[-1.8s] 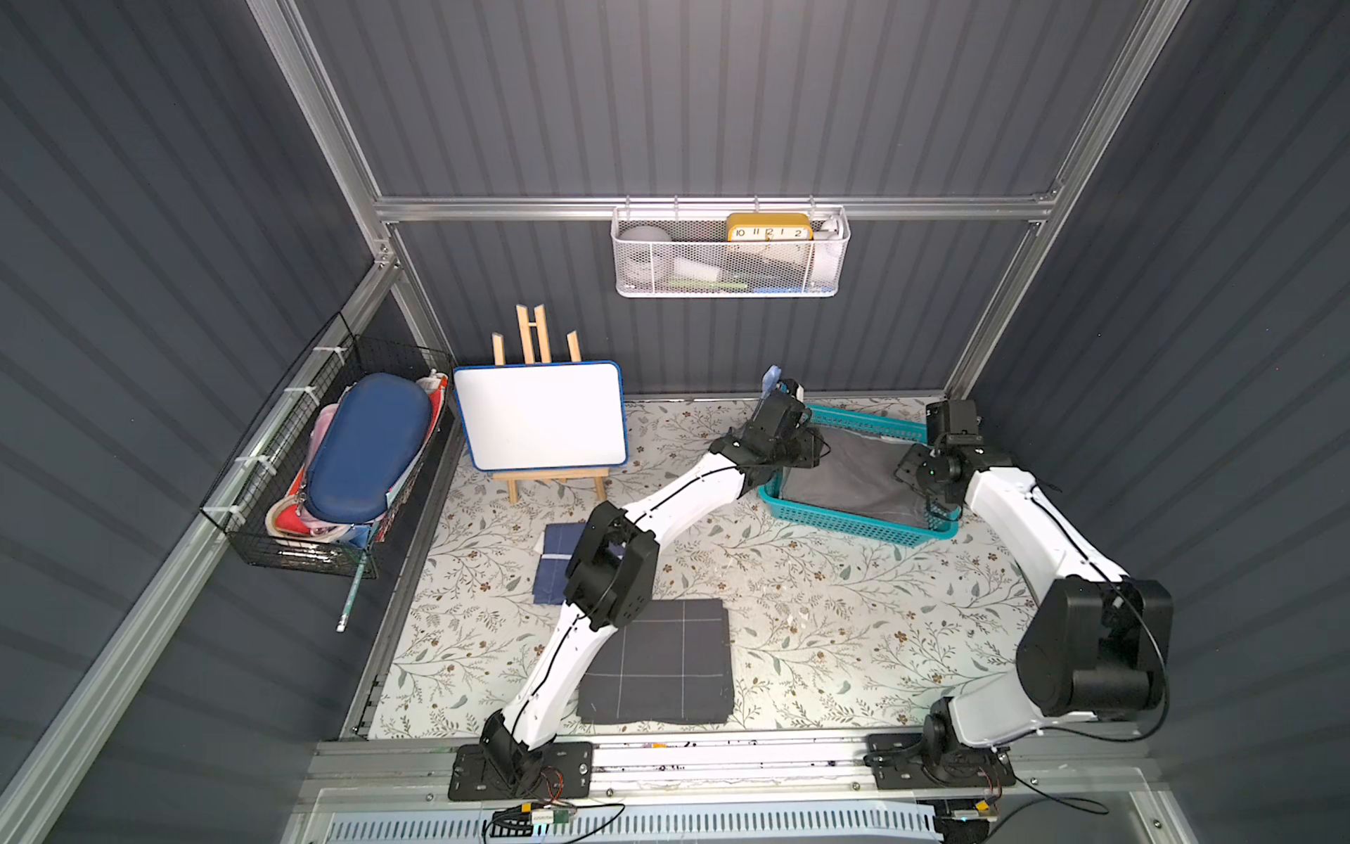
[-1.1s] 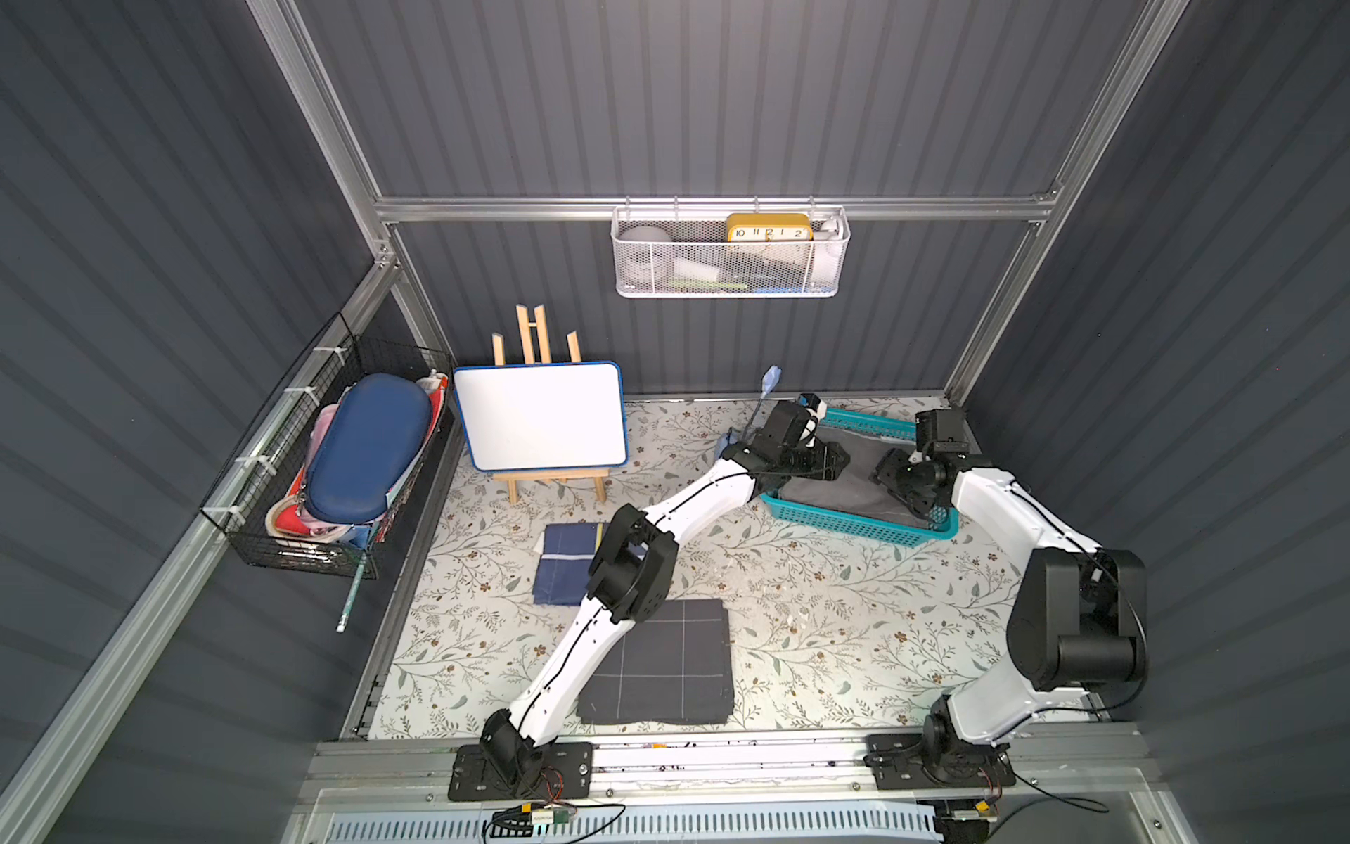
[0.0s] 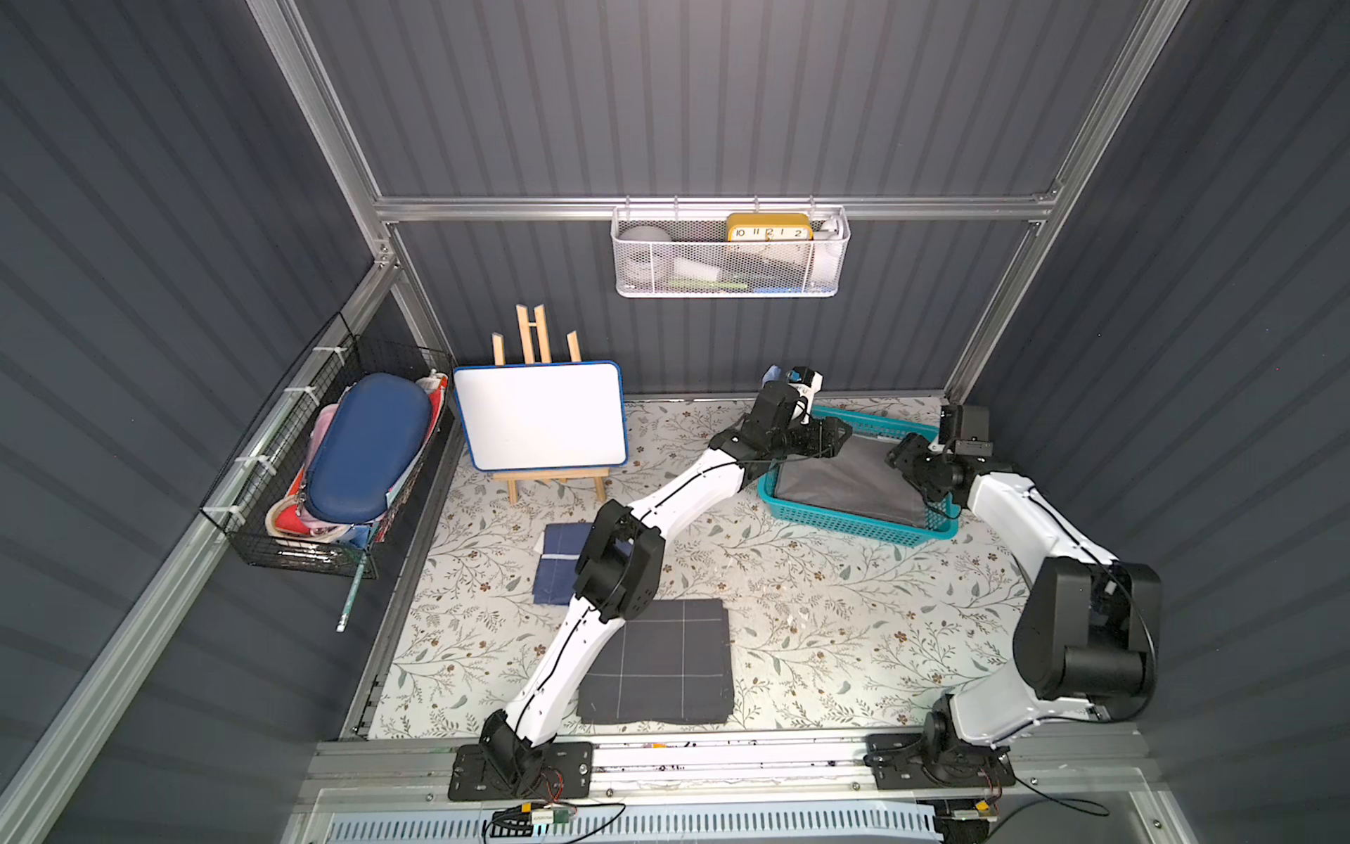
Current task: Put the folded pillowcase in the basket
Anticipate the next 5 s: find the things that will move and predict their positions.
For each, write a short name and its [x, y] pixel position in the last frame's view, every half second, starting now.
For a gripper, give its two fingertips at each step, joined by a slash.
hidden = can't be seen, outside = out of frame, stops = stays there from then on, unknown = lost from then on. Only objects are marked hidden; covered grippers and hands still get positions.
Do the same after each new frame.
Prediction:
dark grey checked pillowcase: [656, 660] [656, 660] [656, 660] [656, 660] [656, 660] [659, 660] [681, 653] [748, 629] [772, 618] [775, 618] [785, 614]
robot's left gripper: [820, 426]/[850, 431] [819, 452]/[848, 458] [818, 447]/[851, 456] [747, 479]/[788, 490] [621, 516]/[674, 511] [568, 532]/[624, 513] [573, 536]/[628, 518] [608, 544]/[662, 531] [645, 574]/[696, 569] [675, 590]/[721, 591] [706, 588]/[742, 593]
robot's right gripper: [889, 454]/[913, 474] [878, 460]/[901, 479] [888, 445]/[912, 464] [812, 500]/[842, 509] [724, 599]/[755, 590] [663, 646]/[691, 628] [697, 635]/[726, 623] [768, 610]/[799, 606] [775, 604]/[807, 601] [771, 615]/[803, 613] [801, 599]/[835, 599]

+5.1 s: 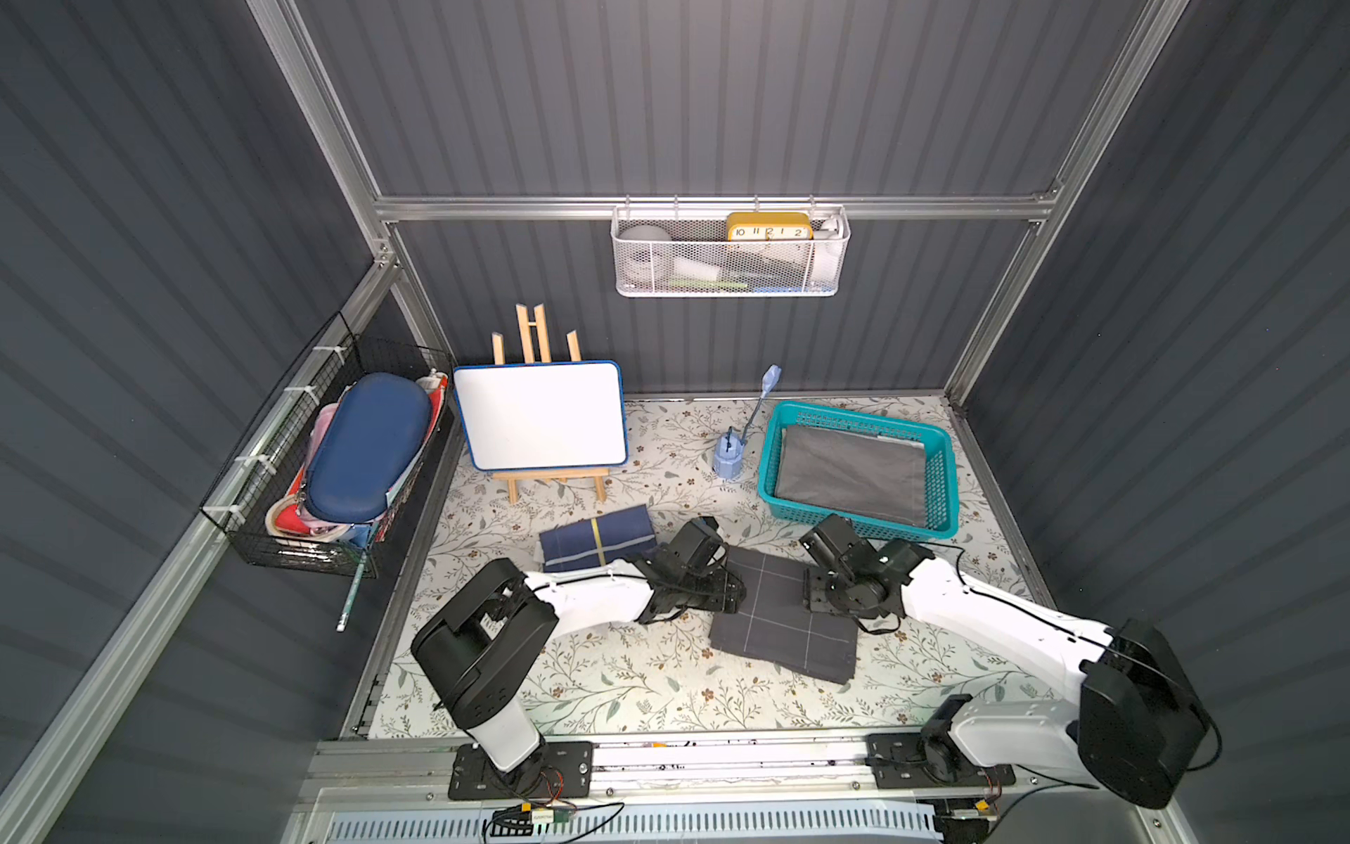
dark grey checked pillowcase: [787, 614] [787, 614] [791, 616] [791, 616] [798, 581] [827, 514] [859, 477] stops
robot's left gripper: [708, 588]/[743, 593] [721, 587]/[752, 592] [730, 592]/[752, 597] [745, 596]/[749, 597] [751, 563]/[755, 564] [780, 488]/[785, 489] [829, 452]/[833, 453] stops
robot's right gripper: [808, 597]/[843, 599] [839, 616]/[876, 626] [827, 624]/[858, 633] [834, 622]/[841, 625] [843, 594]/[847, 595] [864, 527]/[868, 528] [898, 484]/[902, 486] [912, 471]/[916, 473] stops

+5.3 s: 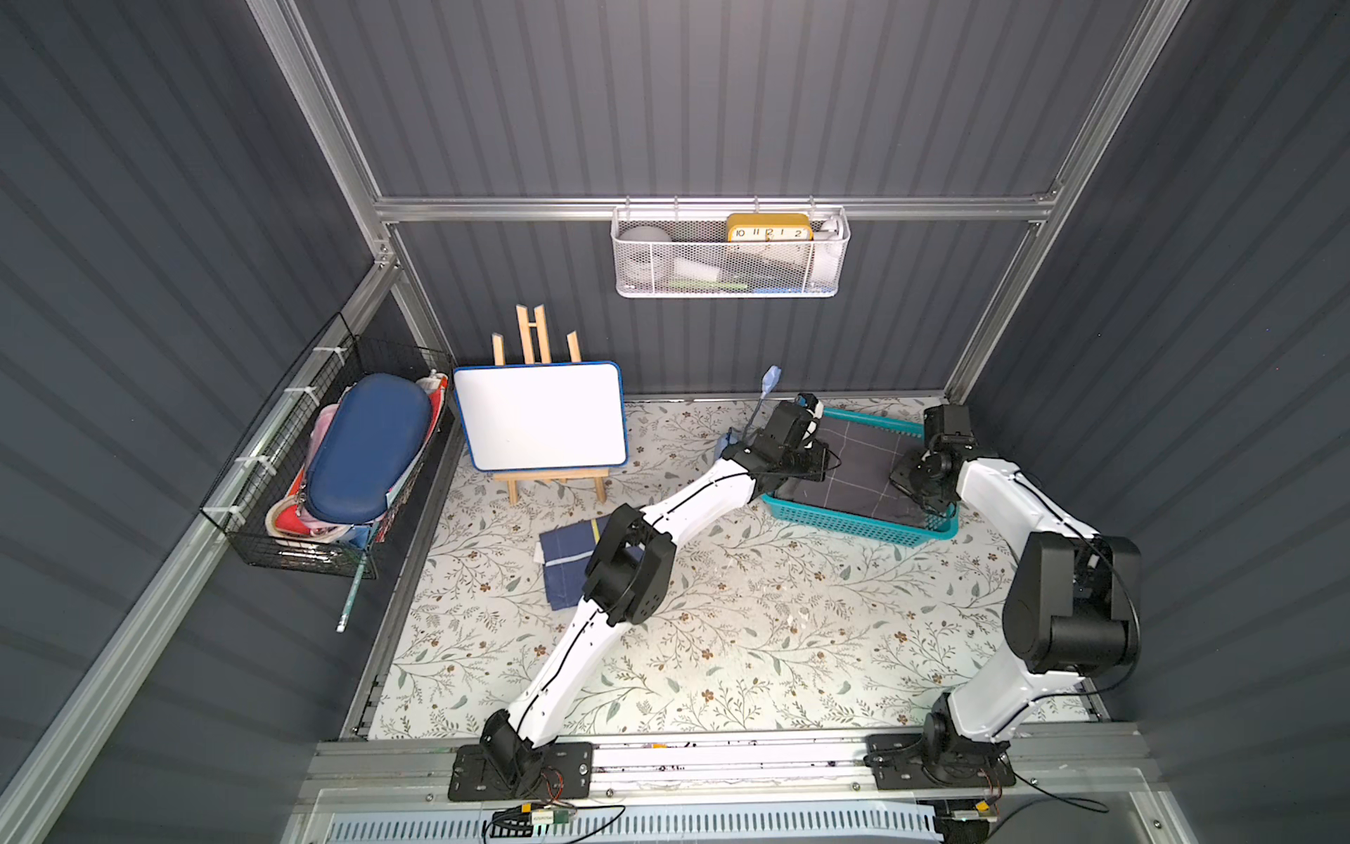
navy pillowcase with yellow stripe: [601, 555] [601, 555] [601, 555] [601, 555] [601, 555] [601, 555] [601, 555] [601, 555] [603, 556] [620, 561] [689, 573]
robot's left gripper: [823, 455]/[826, 455] [805, 454]/[820, 457] [802, 425]/[826, 429] [817, 469]/[839, 474] [808, 463]/[832, 467] [748, 458]/[784, 465] [615, 510]/[669, 499] [534, 531]/[586, 505] [526, 545]/[578, 518] [525, 545]/[577, 518] [566, 540]/[621, 520]
robot's right gripper: [906, 486]/[909, 488] [903, 480]/[926, 493] [908, 458]/[933, 474] [890, 476]/[913, 492] [894, 467]/[918, 485] [840, 466]/[870, 478] [746, 520]/[777, 519] [652, 546]/[682, 538] [609, 571]/[637, 558] [627, 571]/[654, 561] [707, 586]/[736, 581]

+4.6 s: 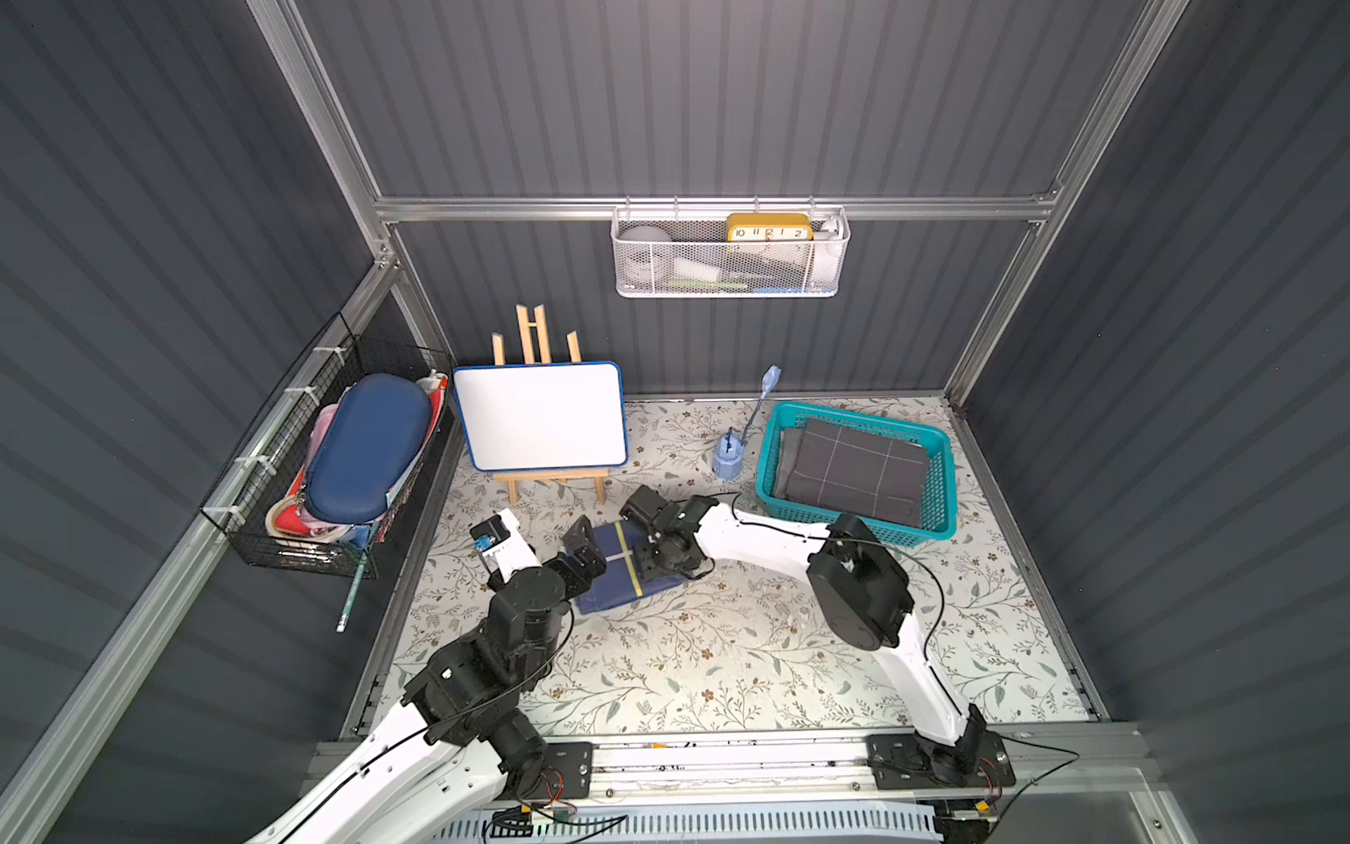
navy pillowcase with yellow stripe: [627, 563] [705, 576] [713, 574] [726, 575] [736, 576] [737, 576] [738, 576] [734, 574] [741, 534] [816, 480] [862, 465]
robot's left gripper: [528, 545]/[580, 517] [583, 541]/[636, 523] [629, 555]/[680, 546] [627, 567]/[677, 556] [658, 569]/[705, 565] [668, 562]/[706, 561] [686, 562]/[706, 562] [691, 561]/[692, 561] [688, 520]/[689, 520] [771, 453]/[773, 453] [828, 446]/[829, 446]
robot's right gripper: [642, 572]/[670, 563] [721, 589]/[750, 585] [727, 558]/[756, 559] [720, 559]/[748, 560] [753, 558]/[783, 561] [782, 583]/[812, 587] [775, 582]/[796, 586] [777, 585]/[779, 585] [782, 546]/[783, 547] [851, 498]/[853, 499] [901, 484]/[902, 485]

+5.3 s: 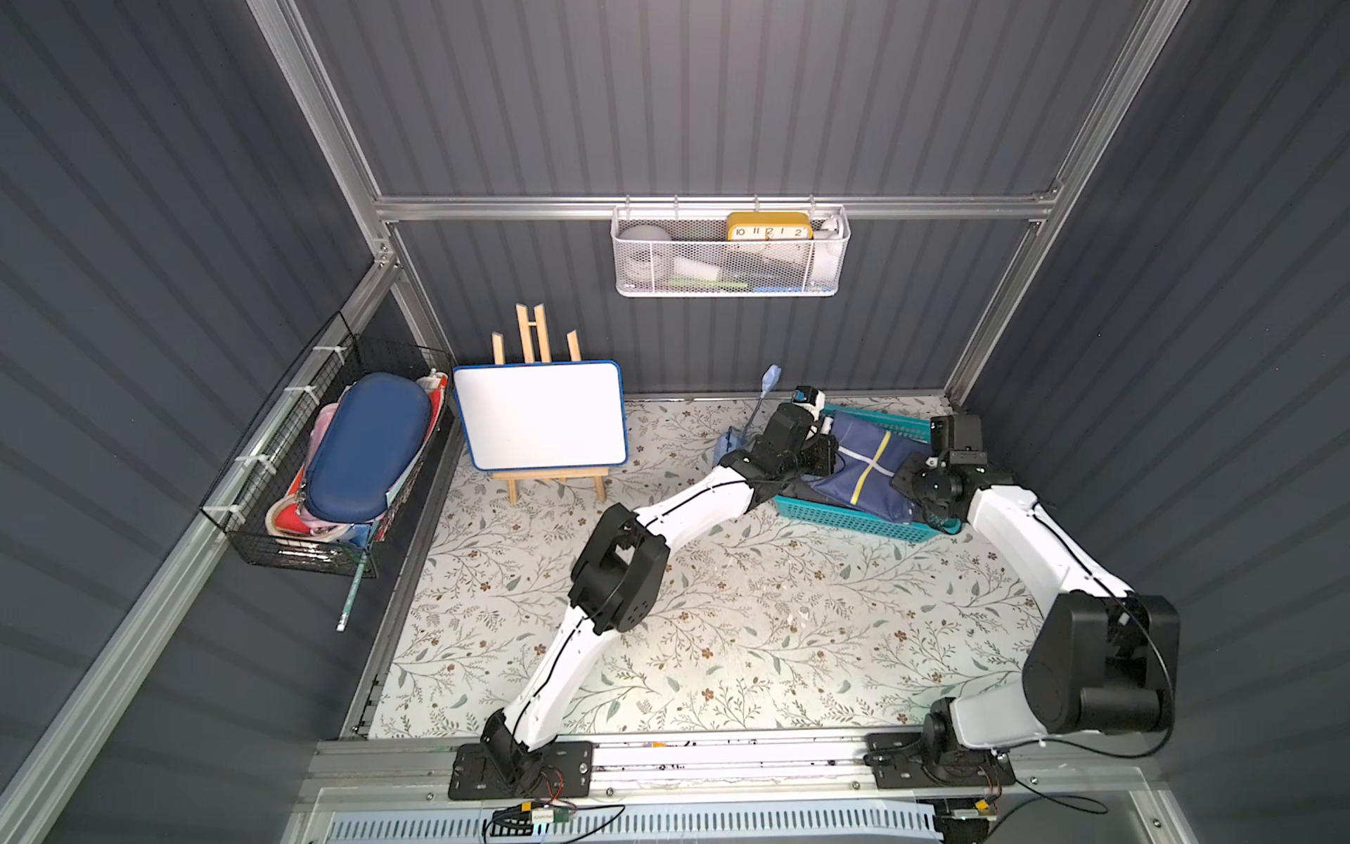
robot's left gripper: [836, 445]/[837, 445] [837, 450]/[838, 450] [826, 462]/[827, 462] [816, 463]/[831, 464] [825, 433]/[843, 435] [831, 476]/[847, 478] [800, 458]/[825, 461] [727, 460]/[776, 471] [580, 503]/[636, 500] [518, 514]/[572, 507] [531, 507]/[583, 510]
robot's right gripper: [906, 483]/[907, 484] [904, 475]/[905, 476] [906, 482]/[908, 483] [902, 475]/[921, 488] [896, 461]/[915, 477] [899, 483]/[915, 498] [910, 468]/[926, 485] [860, 474]/[891, 485] [831, 510]/[880, 514] [854, 504]/[909, 502] [866, 493]/[919, 495]

